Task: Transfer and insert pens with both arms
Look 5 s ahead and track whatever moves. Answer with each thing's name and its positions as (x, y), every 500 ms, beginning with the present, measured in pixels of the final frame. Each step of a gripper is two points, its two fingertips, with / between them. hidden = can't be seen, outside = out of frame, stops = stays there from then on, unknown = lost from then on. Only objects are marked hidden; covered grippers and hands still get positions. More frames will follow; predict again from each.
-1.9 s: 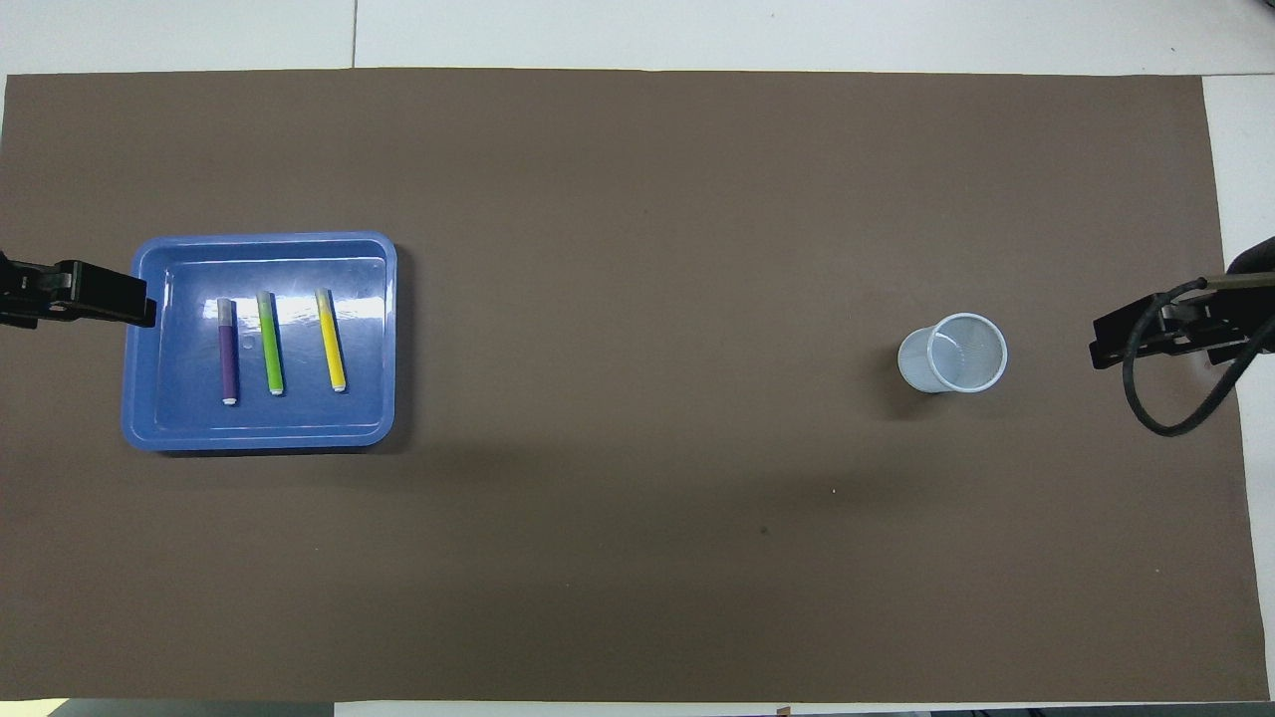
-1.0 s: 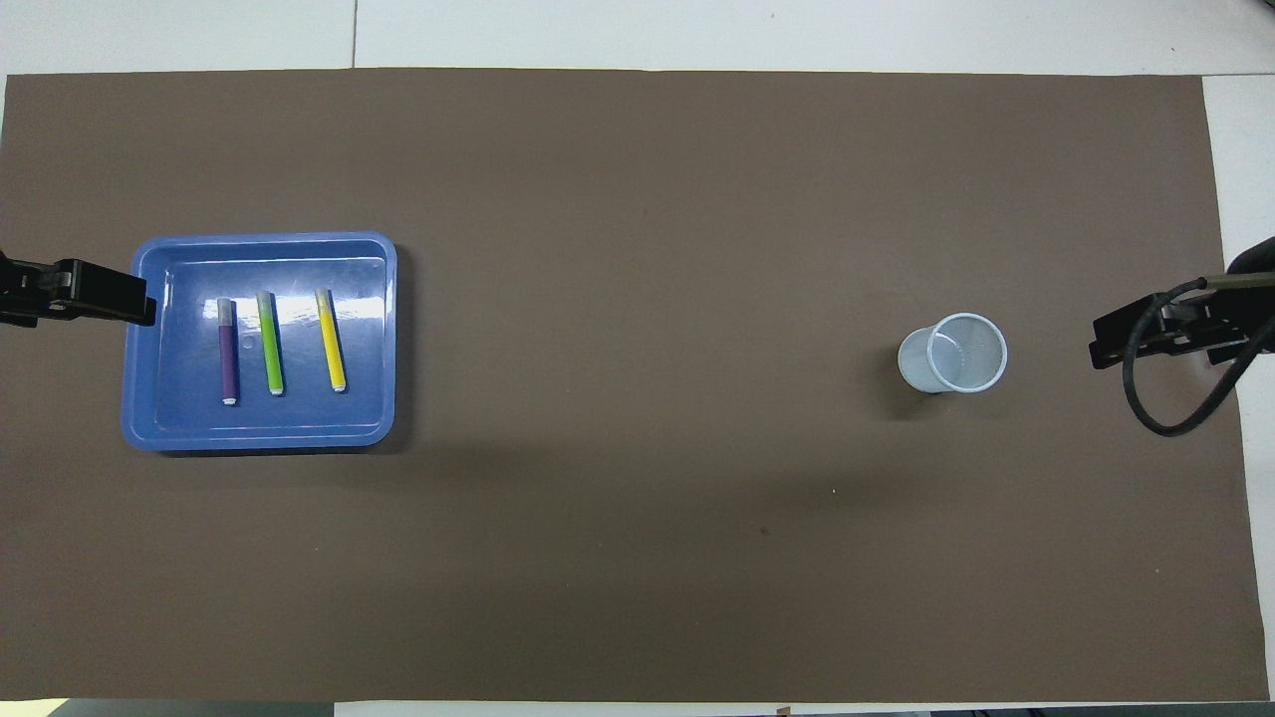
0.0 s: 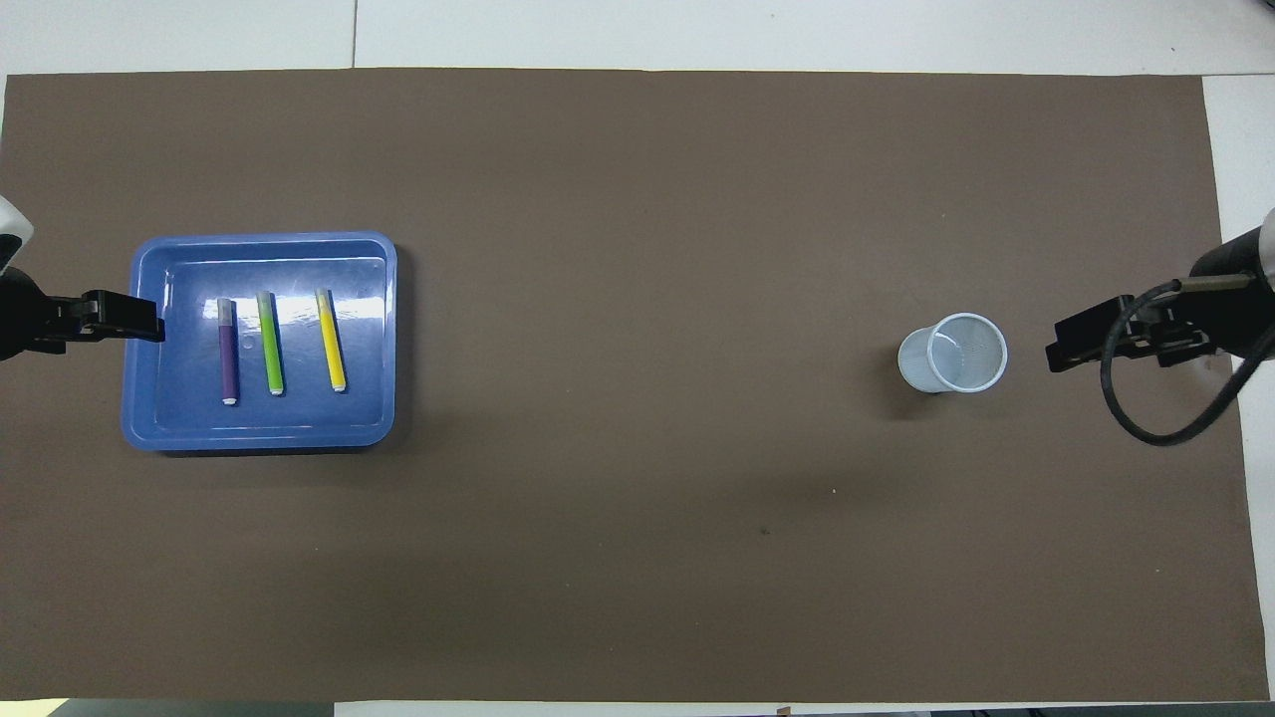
purple pen: (227, 353) (227, 353) (227, 353) (227, 353) (225, 353) (220, 351) (204, 342) (207, 336) (273, 347) (367, 402) (418, 421)
robot's left gripper: (159, 331)/(65, 342) (211, 307)/(135, 316) (240, 321)/(172, 330) (248, 334)/(191, 344) (242, 339)/(204, 345) (229, 342)/(217, 344) (224, 340)/(213, 342) (202, 310)/(189, 315) (274, 323)/(264, 336) (371, 393)/(364, 410) (427, 419)/(422, 436)
robot's right gripper: (1146, 357)/(1046, 362) (1020, 368)/(949, 360) (835, 399)/(765, 383) (768, 416)/(699, 396) (716, 432)/(645, 409) (701, 436)/(633, 407) (688, 438)/(624, 404) (646, 438)/(581, 398) (557, 472)/(489, 425) (522, 469)/(457, 417) (466, 445)/(404, 401)

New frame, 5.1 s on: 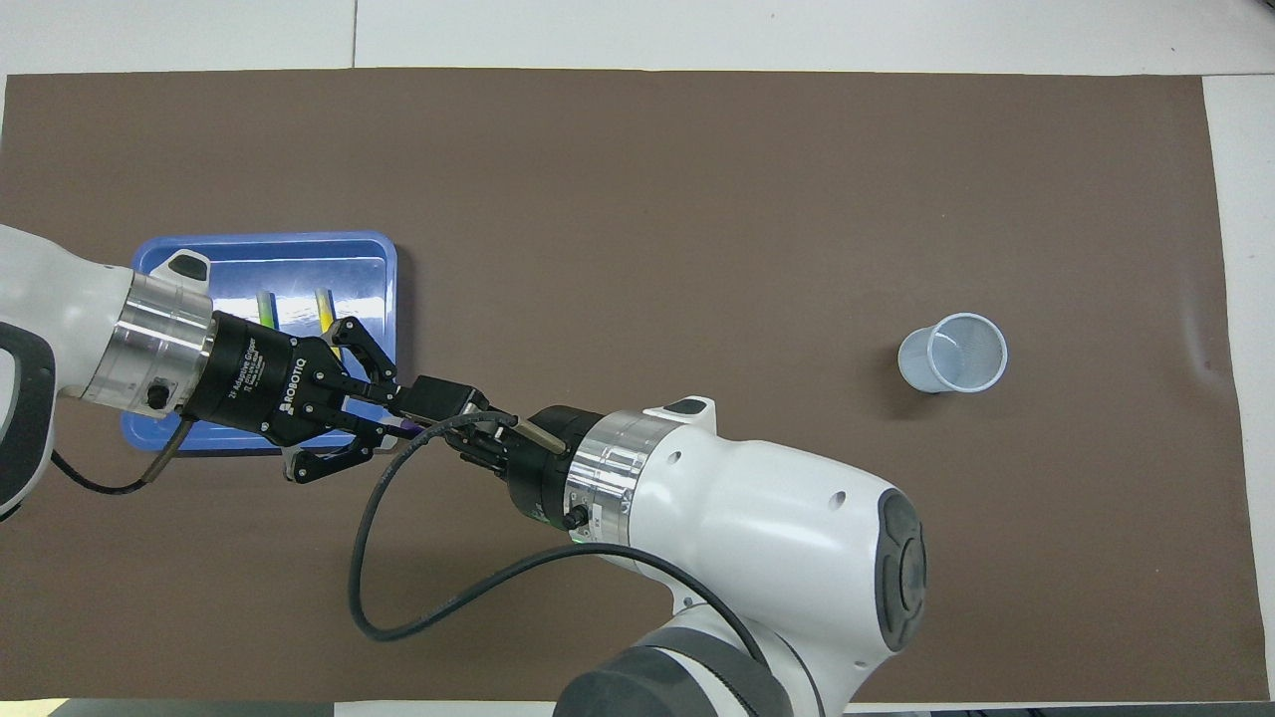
purple pen: (426, 424) (426, 424) (428, 424) (428, 424) (427, 420) (528, 417) (864, 392) hidden hidden (940, 349) hidden
robot's left gripper: (429, 419)/(424, 437) (431, 419)/(426, 436) (431, 419)/(426, 436) (431, 418)/(426, 435) (421, 413)/(417, 431) (419, 364)/(397, 459) (361, 354)/(328, 447) (312, 354)/(250, 419) (298, 338)/(228, 370) (292, 329)/(223, 345) (291, 335)/(225, 343)
robot's right gripper: (467, 445)/(403, 403) (467, 438)/(416, 410) (481, 414)/(439, 389) (469, 426)/(428, 403) (462, 422)/(446, 413) (567, 407)/(550, 400) (898, 372)/(880, 377) (984, 335)/(969, 347) (978, 337)/(965, 348) (992, 335)/(954, 366) (960, 319)/(891, 358)

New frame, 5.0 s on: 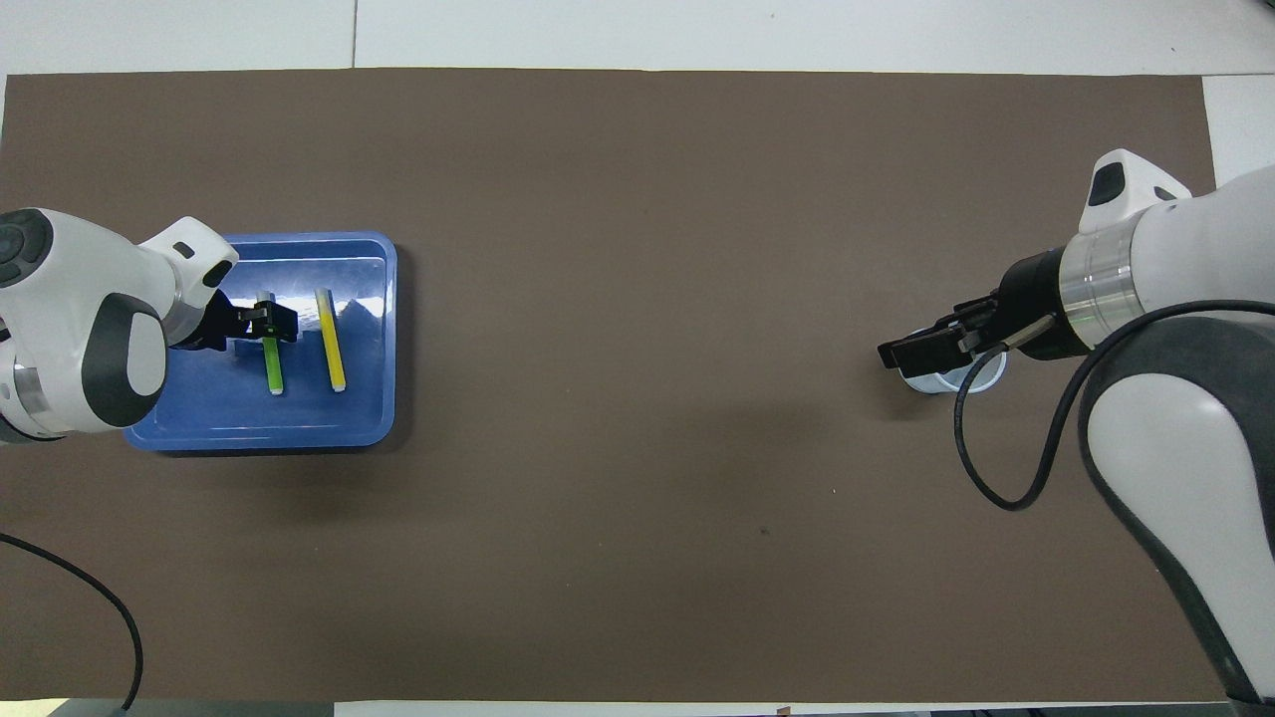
green pen: (271, 345) (271, 345) (265, 345) (250, 340) (275, 346) (347, 356) (422, 383) (463, 410) (472, 420) (475, 424) (485, 420)
robot's left gripper: (291, 335)/(226, 343) (287, 337)/(244, 342) (272, 336)/(260, 337) (267, 332)/(255, 334) (254, 325)/(242, 330) (351, 345)/(342, 359) (430, 370)/(426, 387) (464, 404)/(460, 421) (482, 419)/(477, 436) stops
robot's right gripper: (954, 319)/(885, 357) (837, 356)/(767, 341) (699, 397)/(619, 358) (570, 443)/(490, 389) (562, 450)/(484, 396) (562, 450)/(484, 396) (547, 442)/(470, 387) (544, 437)/(465, 387) (543, 433)/(465, 391) (534, 439)/(469, 407) (508, 430)/(491, 423)

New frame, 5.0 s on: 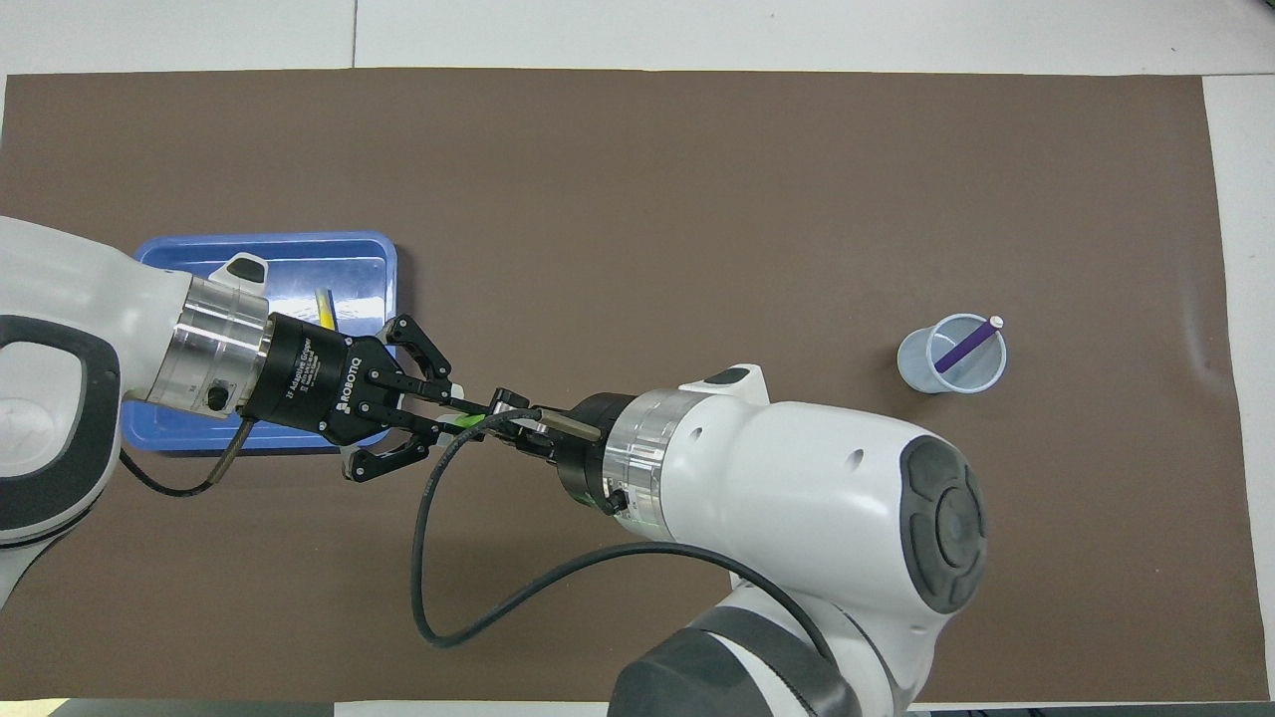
green pen: (480, 420) (543, 415) (795, 370) (956, 339) (966, 345) (950, 359) (943, 366) stops
robot's left gripper: (484, 417)/(479, 434) (485, 394)/(472, 446) (460, 370)/(429, 467) (411, 377)/(352, 447) (380, 366)/(300, 393) (360, 328)/(287, 339) (361, 328)/(294, 332) (351, 327)/(313, 329) (337, 327)/(324, 327) (315, 313)/(302, 315) (343, 302)/(332, 312)
robot's right gripper: (508, 430)/(491, 423) (559, 418)/(542, 412) (816, 365)/(799, 368) (985, 325)/(971, 337) (988, 333)/(975, 344) (984, 342)/(960, 364) (1043, 328)/(975, 382) (1121, 361)/(1024, 399) (1170, 345)/(1067, 378) (1214, 331)/(1108, 355) (1210, 333)/(1109, 353)

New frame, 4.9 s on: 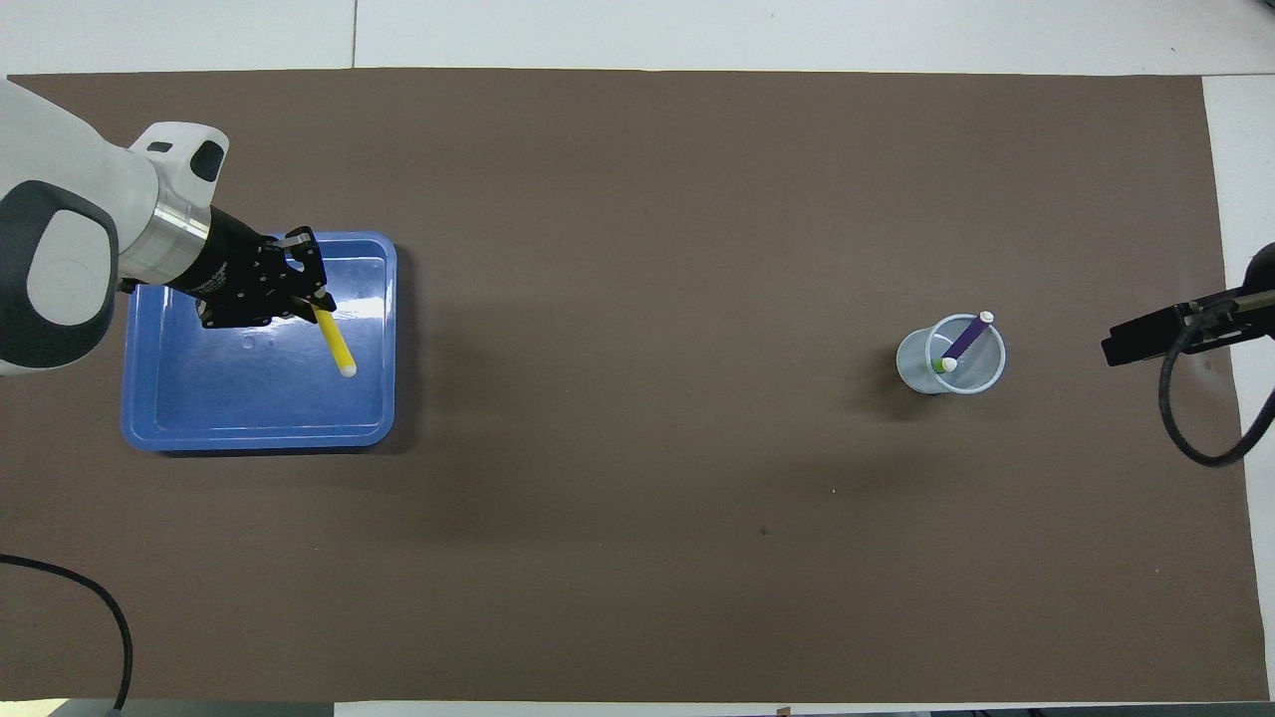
yellow pen: (329, 329) (376, 300) (470, 300) (570, 354) (641, 393) (641, 390) (641, 387) (644, 386) (708, 382) (902, 365) (967, 342)
robot's left gripper: (330, 305)/(318, 313) (371, 283)/(364, 298) (458, 295)/(455, 311) (576, 346)/(576, 363) (634, 387)/(635, 405) (632, 385)/(633, 403) (632, 385)/(633, 403) (632, 384)/(633, 402) (646, 387)/(647, 409) (573, 333)/(570, 428) (457, 340)/(408, 415)
robot's right gripper: (1213, 332)/(1110, 354) (1213, 334)/(1113, 353) (1095, 358)/(1007, 376) (876, 362)/(796, 335) (708, 419)/(626, 393) (702, 397)/(647, 377) (692, 384)/(653, 369) (680, 376)/(665, 371) (707, 378)/(692, 373) (950, 347)/(935, 354) (1000, 310)/(988, 322)

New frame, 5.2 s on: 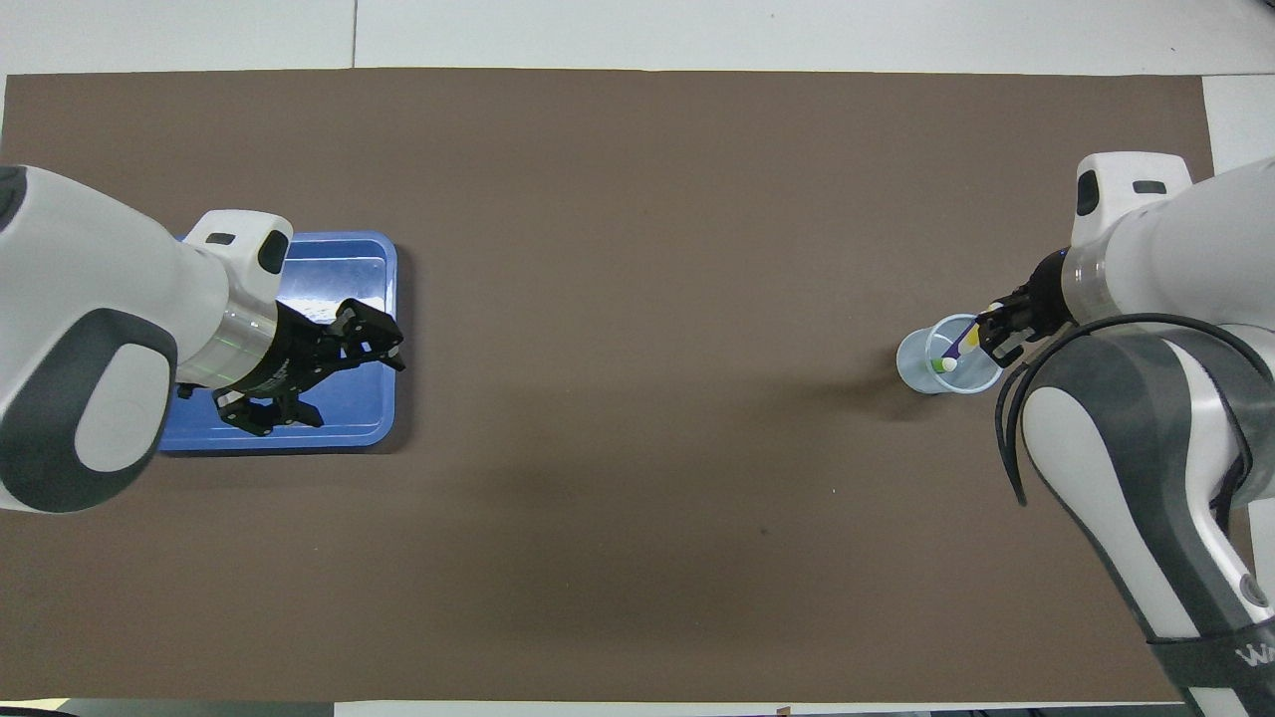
green pen: (942, 366) (944, 363) (944, 366) (966, 378) stops
yellow pen: (972, 335) (948, 341) stops
robot's left gripper: (396, 365)/(322, 416) (259, 337)/(162, 357) (218, 328)/(113, 338) (216, 337)/(110, 347) (210, 326)/(104, 337) (202, 325)/(97, 338) stops
robot's right gripper: (994, 313)/(982, 325) (1017, 313)/(986, 342) (1123, 313)/(1030, 354) (1258, 348)/(1151, 366) (1256, 354)/(1147, 360) (1239, 351)/(1131, 360) (1240, 348)/(1132, 357) (1246, 348)/(1139, 354) (1239, 339)/(1132, 347) (1239, 324)/(1131, 332) (1239, 324)/(1131, 332)

